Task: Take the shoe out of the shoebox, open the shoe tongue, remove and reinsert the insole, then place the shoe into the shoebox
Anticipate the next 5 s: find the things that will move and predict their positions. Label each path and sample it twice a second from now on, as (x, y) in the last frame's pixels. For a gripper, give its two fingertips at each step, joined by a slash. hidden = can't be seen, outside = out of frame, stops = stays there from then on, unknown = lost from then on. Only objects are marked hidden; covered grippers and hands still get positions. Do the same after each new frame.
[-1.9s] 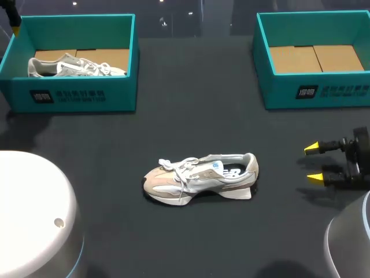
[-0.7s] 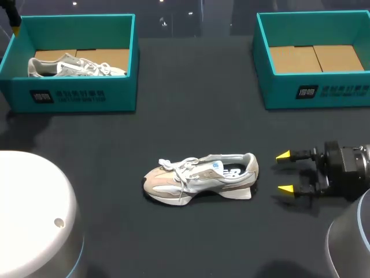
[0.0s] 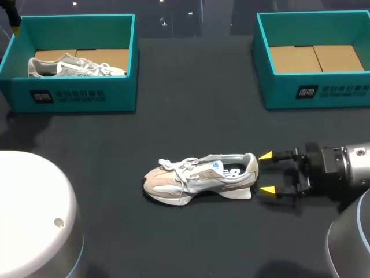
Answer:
robot's left gripper: (14, 34)/outside (14, 34)/outside (14, 34)/outside (14, 34)/outside (14, 34)/outside (14, 34)/outside (14, 34)/outside (24, 41)/outside (42, 53)/(9, 63) (53, 55)/(30, 71) (78, 73)/(64, 91)
robot's right gripper: (261, 191)/(259, 165) (251, 192)/(249, 165) (244, 193)/(242, 166) (237, 193)/(236, 167) (234, 192)/(234, 169) stops

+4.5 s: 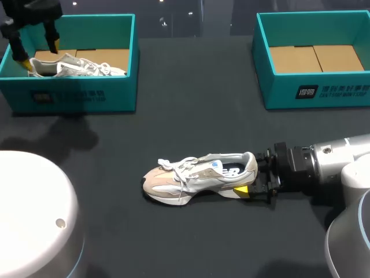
robot's left gripper: (53, 55)/(30, 71) (78, 73)/(64, 91) (89, 80)/(77, 99) (65, 42)/(47, 62) (68, 54)/(63, 73) (72, 57)/(70, 75) (103, 87)/(120, 105) (107, 92)/(126, 110) (130, 119)/(161, 131) (149, 128)/(181, 141) (161, 145)/(197, 152)

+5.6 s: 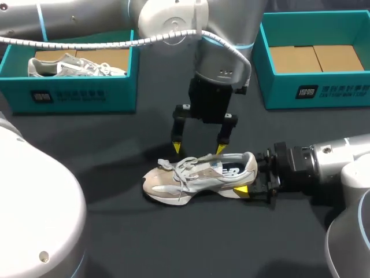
robot's left gripper: (179, 151)/(213, 152) (194, 154)/(225, 155) (202, 161)/(230, 165) (203, 168)/(224, 173) (203, 170)/(216, 174) (207, 169)/(209, 169) (195, 165)/(196, 166) (173, 170)/(174, 170) (157, 181)/(158, 181) (140, 175)/(162, 175) (169, 139)/(191, 142)

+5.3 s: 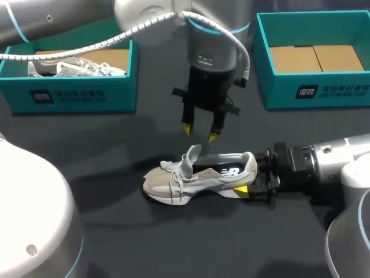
robot's left gripper: (191, 134)/(209, 139) (208, 136)/(209, 137) (216, 151)/(216, 151) (221, 156)/(221, 156) (217, 167)/(217, 167) (217, 173)/(217, 173) (214, 182)/(214, 182) (217, 181)/(216, 186) (217, 180)/(216, 187) (215, 181)/(215, 182) (210, 179)/(210, 179)

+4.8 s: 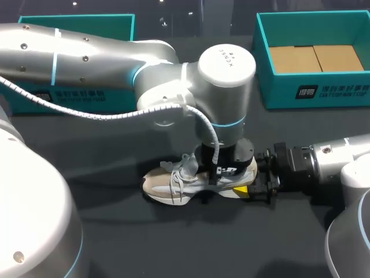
black and blue insole: (199, 177) (198, 175) (200, 172) (205, 169) (209, 168) (210, 169) (212, 170) stops
robot's left gripper: (212, 181)/(212, 181) (206, 179)/(206, 179) (213, 172)/(213, 172) (220, 161)/(220, 162) (229, 162)/(229, 164) (230, 154)/(232, 175) (231, 152)/(235, 178) (227, 146)/(232, 179) (226, 145)/(234, 175) (227, 157)/(233, 175) (226, 158)/(232, 172)

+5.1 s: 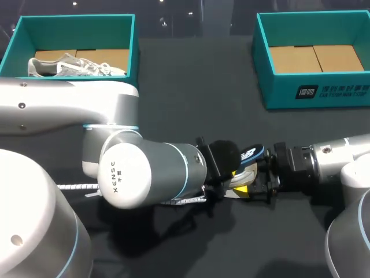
black and blue insole: (214, 169) (214, 166) (216, 163) (216, 165) (217, 166) (219, 164) (224, 159) (230, 153) (234, 146) (233, 140) (230, 138)
robot's left gripper: (226, 159)/(232, 171) (232, 161)/(232, 162) (232, 154)/(233, 156) (229, 157)/(232, 163) (227, 160)/(230, 167) (231, 159)/(232, 161) (238, 156)/(239, 158) (239, 152)/(240, 153) (245, 142)/(246, 144) (240, 138)/(241, 140) (228, 140)/(230, 141)

